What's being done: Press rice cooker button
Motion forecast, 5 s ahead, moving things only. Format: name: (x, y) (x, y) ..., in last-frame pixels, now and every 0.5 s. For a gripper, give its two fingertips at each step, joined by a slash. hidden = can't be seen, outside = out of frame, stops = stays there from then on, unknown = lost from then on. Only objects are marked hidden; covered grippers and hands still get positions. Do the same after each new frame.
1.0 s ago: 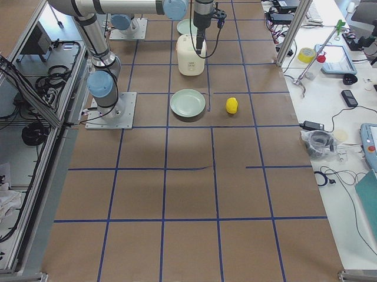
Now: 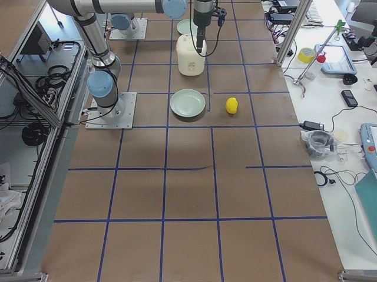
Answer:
robot gripper: (199, 52)/(200, 52) (199, 52)/(200, 52) (198, 50)/(200, 50) (196, 47)/(197, 47) (194, 44)/(195, 44) (192, 45)/(194, 45) (191, 47)/(193, 47) (190, 48)/(192, 48) stops

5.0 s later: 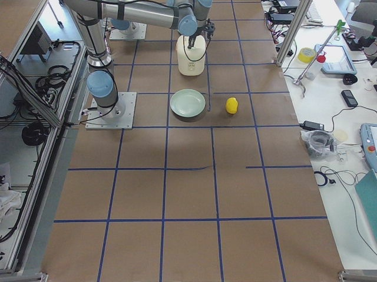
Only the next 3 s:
white rice cooker: (191, 55) (191, 52) (191, 50) stops
robot gripper: (188, 48)/(190, 49) (192, 44)/(194, 45) (195, 41)/(197, 41) (199, 37)/(201, 37) (201, 45)/(203, 45) (203, 52)/(205, 52) (202, 53)/(203, 53)

